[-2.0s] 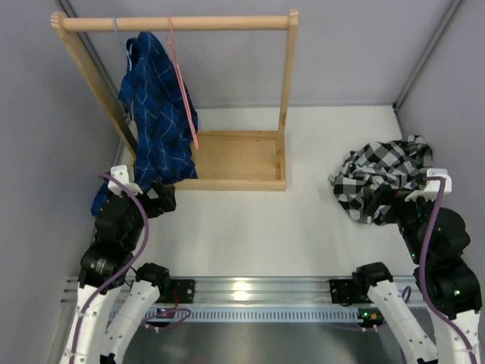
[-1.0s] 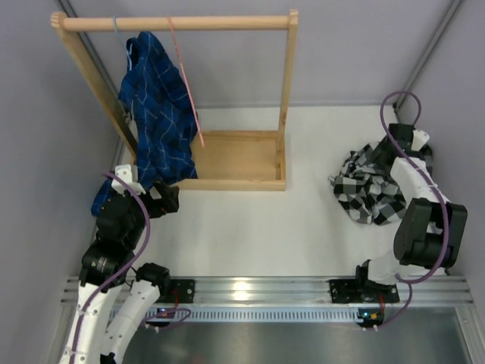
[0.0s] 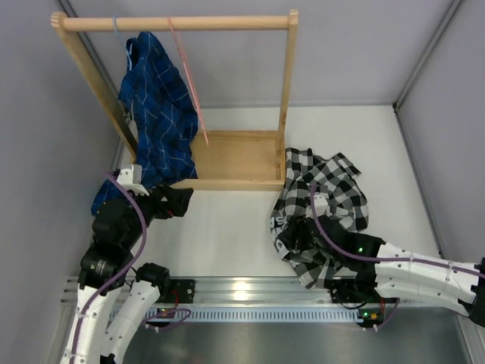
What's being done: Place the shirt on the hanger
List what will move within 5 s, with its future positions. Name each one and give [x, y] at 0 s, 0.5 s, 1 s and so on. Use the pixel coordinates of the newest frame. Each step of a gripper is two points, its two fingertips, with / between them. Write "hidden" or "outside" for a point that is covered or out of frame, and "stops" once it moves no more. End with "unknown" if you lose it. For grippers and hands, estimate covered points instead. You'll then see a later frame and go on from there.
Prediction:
black and white checked shirt: [318, 214] [318, 214] [318, 214] [307, 212] [255, 185] [280, 215] [278, 217] [278, 216] [280, 211] [280, 210] [278, 207]
robot's left gripper: [167, 189]/[191, 188] [238, 231]/[259, 240] [280, 241]/[288, 244] [278, 202]/[278, 202] [257, 147]/[257, 147] [284, 182]/[284, 182] [294, 203]/[294, 204] [291, 201]/[291, 201] [257, 168]/[281, 187] [260, 220]/[283, 236] [283, 225]/[308, 236]
robot's right gripper: [279, 234]/[292, 231] [311, 210]/[337, 208] [326, 212]/[351, 208] [295, 227]/[318, 208] [297, 165]/[297, 165] [314, 201]/[339, 188] [305, 206]/[330, 188] [311, 196]/[316, 193] [323, 161]/[324, 161] [294, 157]/[294, 156] [295, 150]/[296, 150]

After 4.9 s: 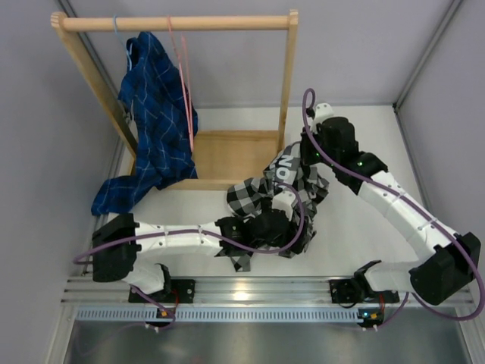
black and white checked shirt: [279, 206] [276, 211] [272, 212] [273, 212] [274, 212] [269, 212] [283, 176] [289, 214] [288, 232] [288, 235] [288, 237]
robot's left gripper: [283, 226]/[307, 238] [283, 220]/[294, 221] [267, 220]/[267, 220] [261, 224]/[261, 224] [263, 225]/[263, 225] [260, 223]/[260, 223] [247, 200]/[264, 209] [220, 173]/[243, 181] [278, 185]/[295, 199] [308, 215]/[306, 234] [315, 232]/[315, 232]
robot's right gripper: [298, 149]/[298, 148] [283, 167]/[284, 166] [287, 177]/[307, 170] [293, 232]/[303, 231] [285, 225]/[292, 226] [281, 222]/[281, 222] [296, 119]/[297, 118] [273, 204]/[273, 203] [307, 241]/[307, 240] [308, 258]/[308, 257] [308, 250]/[308, 249]

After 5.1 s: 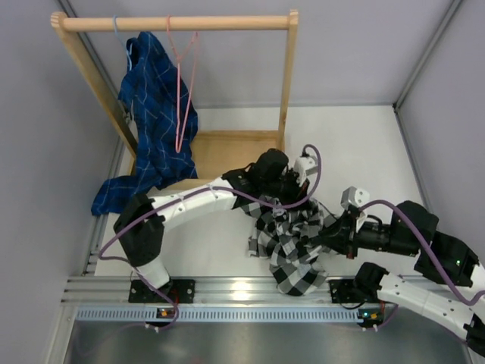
black and white checked shirt: [288, 237] [280, 204] [273, 211] [267, 239] [266, 239] [266, 239] [268, 239] [267, 240] [267, 240] [267, 240] [261, 238]
robot's left gripper: [310, 207]/[310, 207] [242, 151]/[243, 151] [256, 146]/[256, 146] [256, 189]/[257, 189] [256, 193]/[256, 193] [259, 200]/[261, 200] [218, 190]/[244, 187] [250, 187]/[269, 197] [268, 186]/[284, 191] [281, 200]/[295, 203] [250, 190]/[250, 190]
robot's right gripper: [311, 237]/[312, 237] [320, 167]/[321, 166] [335, 109]/[336, 108] [313, 209]/[316, 207] [287, 209]/[301, 197] [274, 195]/[275, 194] [302, 197]/[303, 197] [292, 215]/[292, 214] [286, 230]/[287, 229] [286, 231]/[287, 230] [290, 221]/[291, 220]

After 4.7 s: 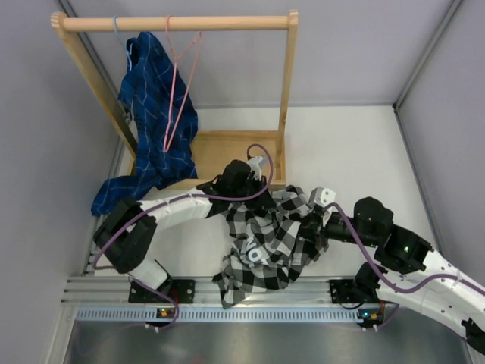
black and white checked shirt: [267, 240] [255, 237] [244, 229] [240, 236] [241, 242] stops
pink wire hanger: [180, 84] [182, 84] [182, 84] [180, 84] [179, 83] [180, 83] [181, 83] [180, 83] [178, 83] [181, 83] [187, 77]
robot's left gripper: [275, 205]/[275, 205] [219, 177]/[219, 177] [174, 164]/[174, 164] [208, 207]/[208, 207] [200, 194]/[226, 194] [242, 195]/[259, 204] [253, 195]/[257, 196] [240, 201]/[240, 201] [228, 215]/[228, 215] [226, 224]/[226, 224] [229, 227]/[229, 227]
robot's right gripper: [289, 226]/[290, 225] [288, 209]/[289, 209] [271, 160]/[272, 159] [272, 189]/[273, 188] [258, 183]/[258, 183] [256, 181]/[257, 180] [255, 182]/[255, 182] [241, 188]/[263, 175] [213, 159]/[241, 148] [166, 124]/[198, 115] [169, 113]/[197, 103]

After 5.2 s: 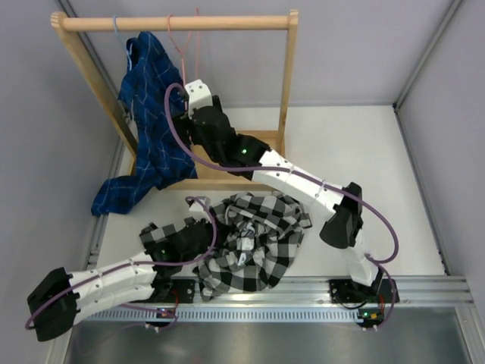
black and white checked shirt: [238, 242] [238, 242] [238, 242] [238, 242] [238, 242] [238, 240] [237, 237] [236, 237] [235, 239] [233, 236] [232, 231]
pink wire hanger: [189, 72] [185, 78] [189, 73] [202, 71] [213, 73] [265, 158] [299, 206] [286, 211] [264, 214] [251, 204] [260, 202]
robot's left gripper: [230, 227]/[230, 227] [231, 229]/[231, 229] [231, 229]/[231, 229] [230, 229]/[231, 229] [229, 227]/[229, 227] [228, 208]/[228, 208] [236, 189]/[236, 189] [244, 193]/[245, 193] [249, 207]/[249, 207] [246, 208]/[246, 208] [234, 187]/[248, 212]
robot's right gripper: [182, 125]/[205, 114] [203, 108]/[213, 103] [212, 110]/[214, 109] [219, 107]/[219, 107] [228, 108]/[228, 108] [297, 187]/[298, 186] [334, 237]/[334, 237] [322, 238]/[323, 238] [296, 241]/[296, 240] [275, 227]/[276, 227] [278, 228]/[279, 228]

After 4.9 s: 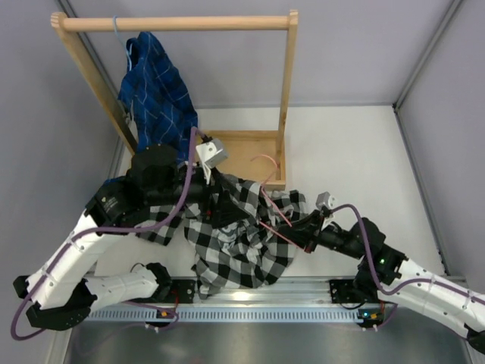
pink wire hanger: [259, 202] [267, 202] [265, 213] [265, 218] [264, 221] [260, 199] [253, 178] [253, 174] [248, 178] [241, 192] [239, 195]
robot's left gripper: [236, 189]/[248, 213] [232, 156]/[246, 189] [268, 191]/[265, 215] [268, 206]/[266, 214] [267, 216]/[267, 218] [259, 193]/[259, 195] [250, 169]/[251, 171] [250, 170]/[252, 171] [245, 173]/[246, 174] [233, 197]/[234, 198] [232, 199]/[233, 200]
robot's right gripper: [278, 228]/[278, 228] [282, 228]/[282, 228] [291, 239]/[291, 239] [293, 245]/[293, 244] [294, 246]/[294, 245] [311, 234]/[320, 210] [283, 219]/[296, 211] [272, 213]/[281, 212] [284, 199]/[284, 199] [298, 173]/[299, 173] [297, 169]/[298, 169]

